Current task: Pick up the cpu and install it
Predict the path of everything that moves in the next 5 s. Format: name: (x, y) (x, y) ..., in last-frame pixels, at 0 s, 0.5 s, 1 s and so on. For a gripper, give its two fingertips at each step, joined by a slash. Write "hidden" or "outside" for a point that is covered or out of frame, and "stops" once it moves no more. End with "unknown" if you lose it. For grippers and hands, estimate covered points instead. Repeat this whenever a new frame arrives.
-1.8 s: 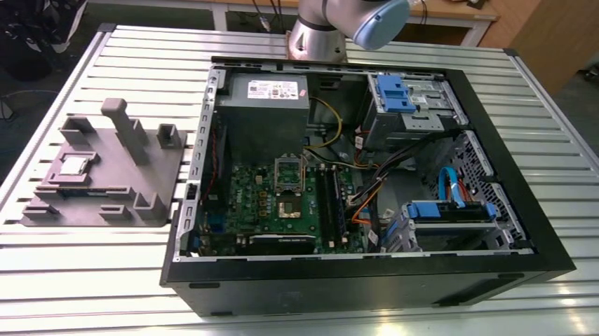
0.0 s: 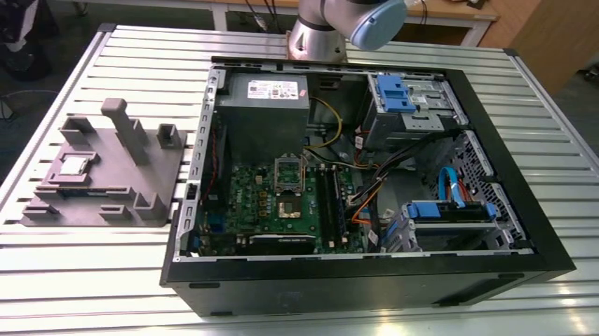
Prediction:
gripper: (28, 73)/(28, 73) (10, 74)/(10, 74) (3, 74)/(3, 74) (3, 74)/(3, 74) (3, 74)/(3, 74) (6, 74)/(0, 74) (13, 74)/outside (19, 74)/outside stops

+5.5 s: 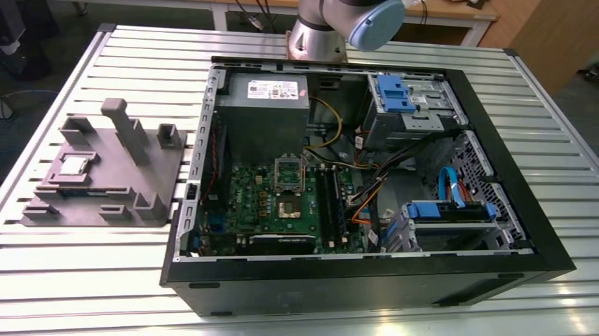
gripper: (25, 76)/outside (25, 77)/outside (25, 77)/outside (34, 88)/outside (36, 91)/outside (37, 91)/outside (37, 92)/outside (40, 96)/(1, 96) (40, 96)/(2, 96) (41, 97)/(2, 97) (43, 101)/(5, 101)

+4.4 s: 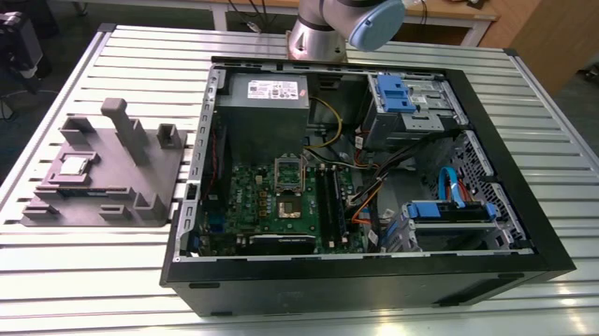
gripper: (41, 97)/(2, 97) (42, 99)/(4, 99) (42, 105)/(4, 104) (42, 106)/(4, 105) (44, 107)/(6, 107) (44, 107)/(7, 107) (45, 107)/(7, 107) (46, 108)/(8, 108) (48, 112)/(11, 112) stops

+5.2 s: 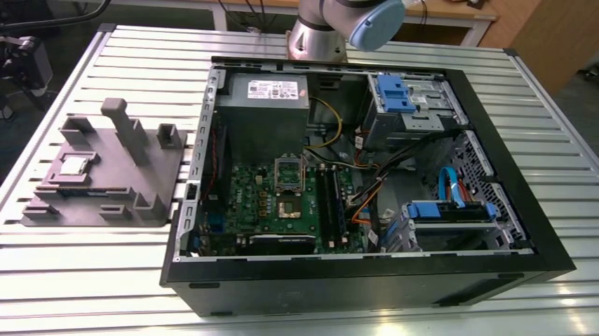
gripper: (49, 113)/(12, 113) (50, 113)/(13, 113) (51, 115)/(14, 115) (53, 118)/(17, 118) (57, 121)/(21, 121) (59, 124)/(24, 125) (64, 128)/(30, 129) (68, 130)/(33, 131) (71, 134)/(37, 135) stops

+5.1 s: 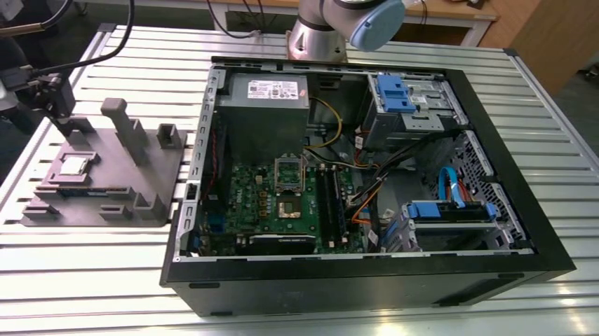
gripper: (72, 137)/(39, 137) (73, 138)/(40, 138) (73, 138)/(40, 138) (73, 138)/(40, 138) (75, 139)/(42, 140) (77, 143)/(45, 143) (80, 147)/(48, 147) (82, 151)/(51, 150) (85, 154)/(54, 154) stops

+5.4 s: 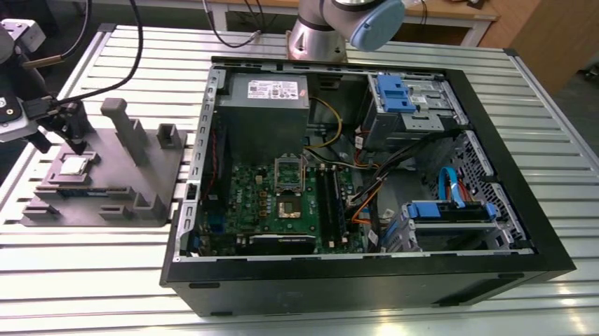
gripper: (85, 156)/(55, 155) (87, 159)/(57, 158) (89, 162)/(59, 161) (90, 164)/(60, 163) (90, 166)/(61, 166) (92, 168)/(63, 168) (93, 170)/(64, 170) stops

